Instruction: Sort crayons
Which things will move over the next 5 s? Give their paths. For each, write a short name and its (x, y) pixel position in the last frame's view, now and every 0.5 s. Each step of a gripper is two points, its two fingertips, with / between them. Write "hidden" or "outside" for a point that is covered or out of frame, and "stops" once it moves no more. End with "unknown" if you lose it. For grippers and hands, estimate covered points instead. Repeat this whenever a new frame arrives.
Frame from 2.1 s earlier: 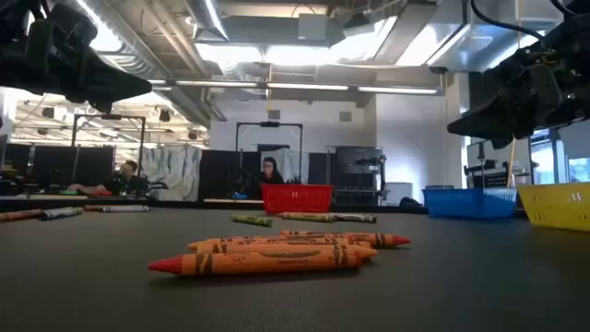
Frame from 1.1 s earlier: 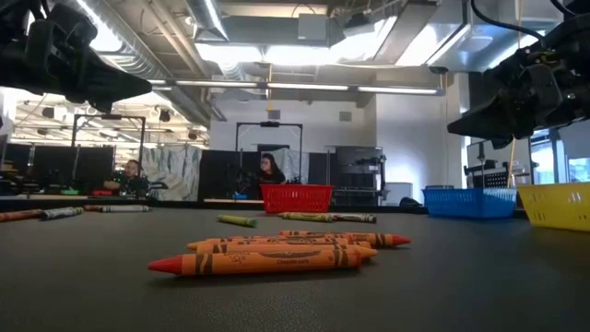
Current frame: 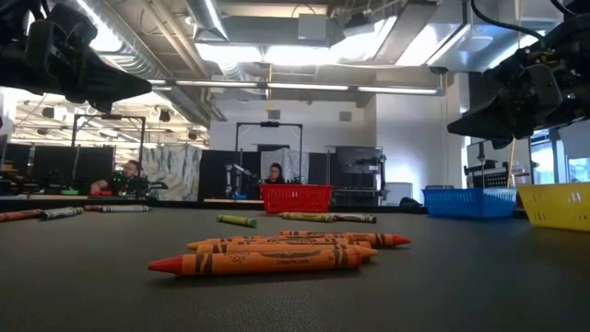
grey-wrapped crayon: (351, 217) (351, 217) (351, 217) (351, 217) (351, 217) (351, 217) (351, 217) (352, 217) (360, 216) (376, 214) (385, 212)
left gripper: (151, 88)/(147, 85) (151, 88)/(147, 85) (151, 75)/(147, 73) (158, 59)/(154, 56) (172, 63)/(169, 61) (174, 66)/(171, 63) stops
right gripper: (448, 129)/(451, 126) (448, 129)/(451, 126) (446, 119)/(449, 116) (429, 106)/(432, 104) (393, 122)/(395, 119) (360, 174)/(357, 171) (358, 205)/(355, 201) (365, 216)/(359, 213) (377, 205)/(373, 203) (401, 160)/(398, 158) (381, 177)/(375, 174)

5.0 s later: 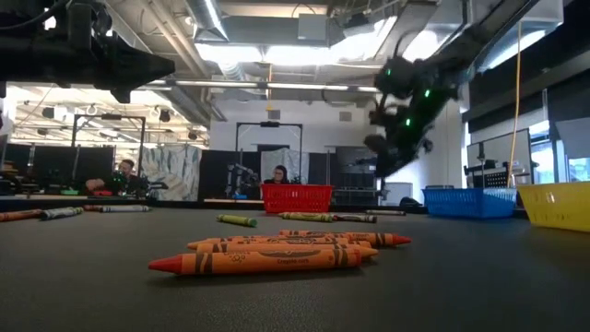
grey-wrapped crayon: (385, 212) (385, 212) (384, 208) (383, 198) (382, 189) (396, 169) (419, 148) hidden hidden hidden hidden
blue basket: (470, 203) (463, 202) stops
right gripper: (381, 177)/(375, 174) (383, 200)/(376, 197) (383, 209)/(376, 207) (381, 199)/(374, 197) (378, 189)/(373, 187) (390, 169)/(387, 167) (410, 151)/(406, 148) (407, 156)/(401, 153) (403, 161)/(397, 158) (387, 175)/(380, 171) (363, 194)/(357, 191)

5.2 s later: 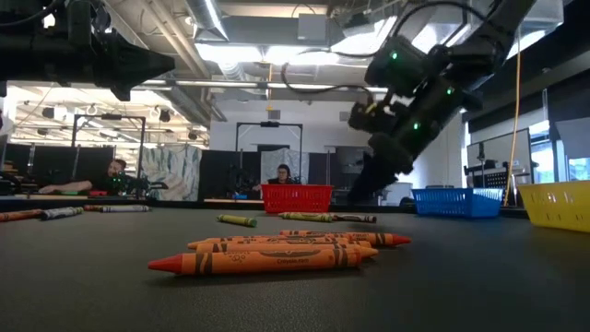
light green crayon: (237, 220) (237, 220) (237, 220) (233, 221) (224, 221) (214, 221) stops
green crayon: (307, 217) (286, 218) (265, 220) (252, 221) stops
grey-wrapped crayon: (354, 219) (354, 213) (355, 207) (355, 204) hidden hidden hidden hidden hidden hidden hidden
pale-wrapped crayon: hidden hidden hidden (303, 217) (303, 217) (303, 217) (303, 217) (303, 217) (302, 217) (301, 217) (309, 204)
red crayon: (313, 217) (299, 217) (285, 218) (273, 219) (264, 220) (254, 220) stops
right gripper: (353, 202)/(348, 198) (357, 203)/(352, 200) (361, 205)/(357, 202) (378, 202)/(374, 199) (414, 192)/(410, 190) (451, 183)/(445, 181) (410, 171)/(404, 166) (357, 167)/(351, 159) (331, 198)/(325, 191) (311, 222)/(306, 218) (318, 209)/(315, 205)

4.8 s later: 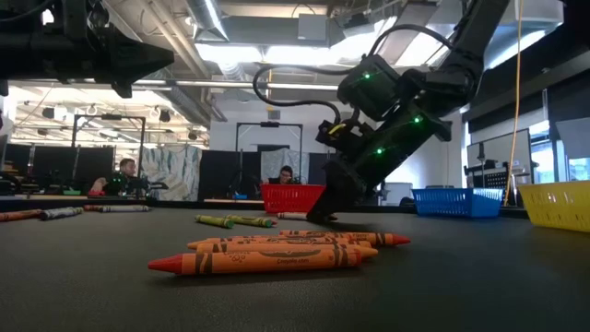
pale-wrapped crayon: (301, 217) (321, 186) (366, 165) (420, 169) (454, 191) hidden hidden hidden hidden hidden hidden
red-orange crayon: (306, 215) (306, 215) (306, 215) (306, 215) (306, 215) (306, 215) (306, 215) (306, 215) (308, 214) (316, 210) (313, 171)
right gripper: (311, 221)/(307, 218) (329, 190)/(326, 187) (373, 167)/(371, 164) (426, 169)/(422, 167) (455, 189)/(449, 187) (421, 186)/(414, 183) (355, 186)/(350, 181) (328, 203)/(323, 199) (317, 217)/(313, 214) (325, 213)/(322, 210) (320, 175)/(317, 172)

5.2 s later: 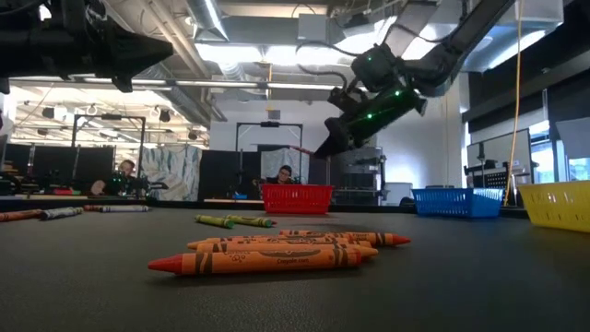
green crayon: (248, 221) (248, 221) (248, 221) (248, 221) (248, 221) (248, 221) (248, 221) (246, 221) (239, 221) (235, 222) (233, 222)
left gripper: (172, 50)/(170, 47) (173, 62)/(170, 59) (174, 73)/(170, 71) (175, 81)/(171, 78) (176, 77)/(173, 74) stops
right gripper: (317, 157)/(314, 154) (306, 161)/(302, 157) (294, 165)/(289, 159) (273, 173)/(269, 166) (251, 193)/(246, 185) (261, 206)/(253, 199) (261, 206)/(252, 200) (259, 208)/(250, 202) (251, 217)/(244, 212) (250, 219)/(244, 214) (255, 224)/(249, 218)

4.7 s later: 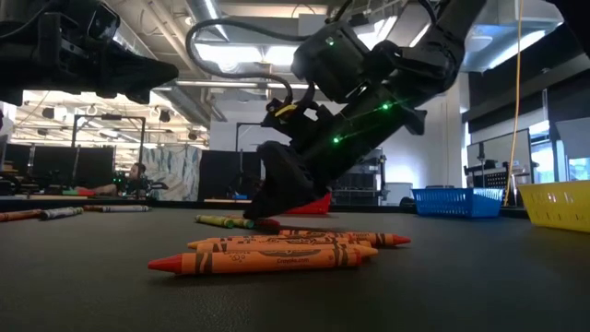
red crayon: (255, 220) (261, 220) (265, 216) (278, 194) (298, 179) (297, 168) hidden hidden hidden hidden hidden
left gripper: (178, 73)/(175, 70) (179, 74)/(176, 71) (181, 73)/(177, 71) (181, 67)/(177, 64) (181, 59)/(178, 56) (181, 57)/(178, 54) (181, 55)/(178, 52) (181, 54)/(178, 52) (181, 52)/(178, 49) stops
right gripper: (250, 219)/(243, 215) (257, 226)/(251, 220) (262, 222)/(257, 217) (277, 200)/(273, 197) (301, 183)/(298, 180) (303, 171)/(299, 168) (307, 171)/(301, 168) (315, 151)/(310, 147) (338, 183)/(327, 174) (365, 229)/(346, 214) (378, 247)/(360, 236)

